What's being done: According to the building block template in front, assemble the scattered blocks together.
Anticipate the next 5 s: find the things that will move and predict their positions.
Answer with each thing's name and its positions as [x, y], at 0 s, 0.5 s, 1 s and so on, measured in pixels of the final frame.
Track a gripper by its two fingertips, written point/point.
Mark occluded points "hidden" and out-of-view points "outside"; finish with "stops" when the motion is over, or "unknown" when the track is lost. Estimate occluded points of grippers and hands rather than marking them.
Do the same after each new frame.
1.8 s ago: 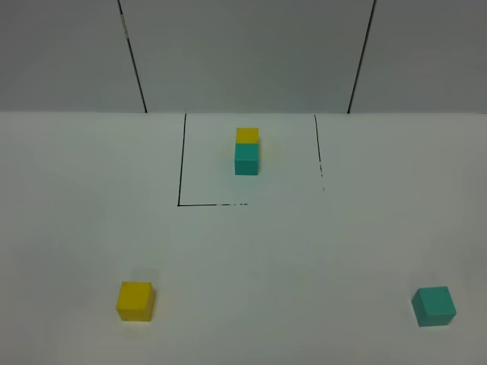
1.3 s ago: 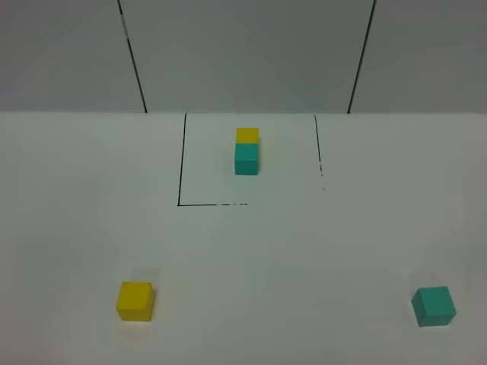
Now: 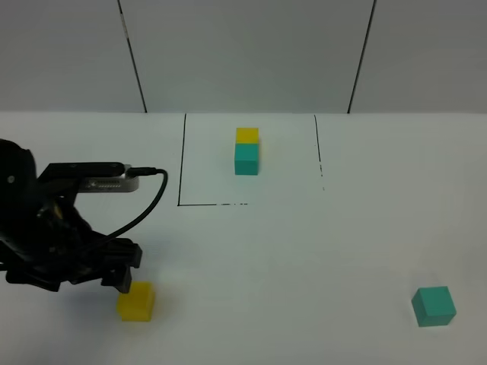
yellow cube: [135, 301] [135, 301] [135, 301] [135, 301] [135, 302] [128, 297] hidden [211, 241] [237, 257] [249, 270] [252, 276]
left gripper: [55, 290]/[124, 292] [87, 297]/[153, 298] [98, 310]/[161, 312] [103, 318]/[164, 319] [118, 320]/[151, 321] [112, 307]/[144, 314] [152, 247]/[162, 266] [203, 243]/[204, 268] [231, 256]/[228, 282] [245, 268]/[242, 295] [249, 274]/[247, 301]

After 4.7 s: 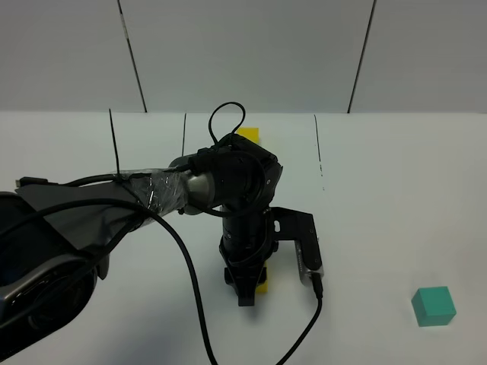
left gripper: [250, 273]/[247, 300] [248, 274]/[246, 302] [248, 251]/[255, 279] [148, 197]/[162, 222] outside outside outside outside outside outside outside

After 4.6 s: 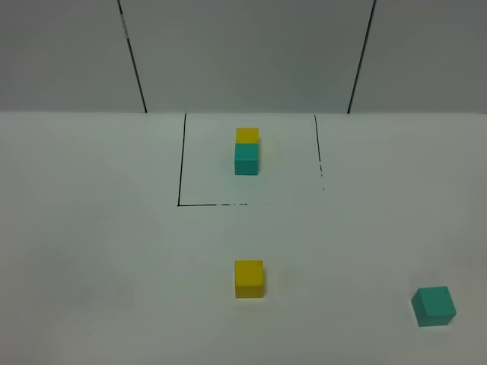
teal cube: [434, 306] [434, 306] [434, 306] [434, 306] [434, 306] [434, 306] [428, 280] [378, 262] [319, 259] [298, 273] [293, 277]
right gripper: outside outside [452, 301]/[483, 320] [414, 306]/[476, 310] [406, 310]/[467, 309] [414, 315]/[458, 312] [418, 289]/[453, 281] [380, 282]/[387, 258] [329, 282]/[325, 257] [309, 294]/[304, 269] [303, 298]/[299, 273]

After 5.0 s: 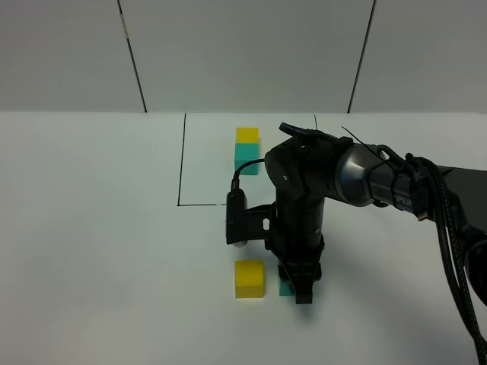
teal cube: [293, 277] [286, 277] [280, 278] stops
right gripper: [302, 298]/[298, 273] [296, 299]/[292, 274] [289, 300]/[285, 275] [305, 273]/[314, 250] [349, 211]/[387, 192] [410, 168]/[471, 163] [415, 187]/[465, 170] [356, 220]/[364, 192] [297, 266]/[293, 233] [265, 302]/[265, 263] [261, 310]/[261, 265]

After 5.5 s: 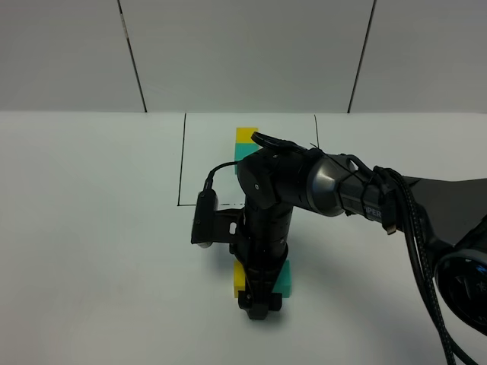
yellow cube: [248, 278] hidden hidden hidden hidden hidden [263, 243] stops
teal cube: [276, 278] [270, 268] [264, 257] [260, 259] [259, 268] [265, 267] stops
right gripper: [257, 317]/[257, 266] [250, 289]/[263, 253] [243, 261]/[269, 240] [241, 254]/[273, 243] [242, 262]/[276, 258] [247, 261]/[282, 258] [231, 262]/[296, 256] outside outside outside outside

